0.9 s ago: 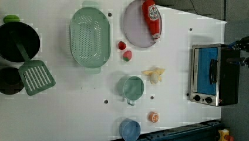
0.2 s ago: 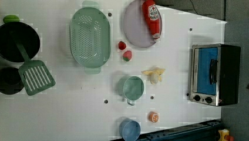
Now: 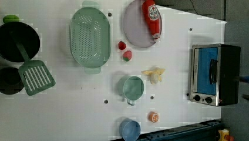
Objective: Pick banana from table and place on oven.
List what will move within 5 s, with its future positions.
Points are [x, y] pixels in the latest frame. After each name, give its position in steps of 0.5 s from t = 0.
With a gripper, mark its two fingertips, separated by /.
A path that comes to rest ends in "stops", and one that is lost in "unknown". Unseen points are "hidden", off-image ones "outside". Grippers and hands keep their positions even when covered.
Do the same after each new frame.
peeled toy banana: [154, 75] [154, 75] [154, 75] [154, 75] [152, 75] [155, 74] [191, 68] [225, 68] [245, 72] [238, 79] [234, 80]
black robot gripper: [234, 78]/[242, 97] [182, 68]/[191, 81] [165, 72]/[174, 83] [153, 72]/[161, 82] [147, 74]/[154, 80] [151, 73]/[157, 77] [186, 67]/[194, 74] [222, 65]/[227, 72] [242, 68]/[247, 75] [233, 76]/[241, 82] [236, 71]/[242, 82]

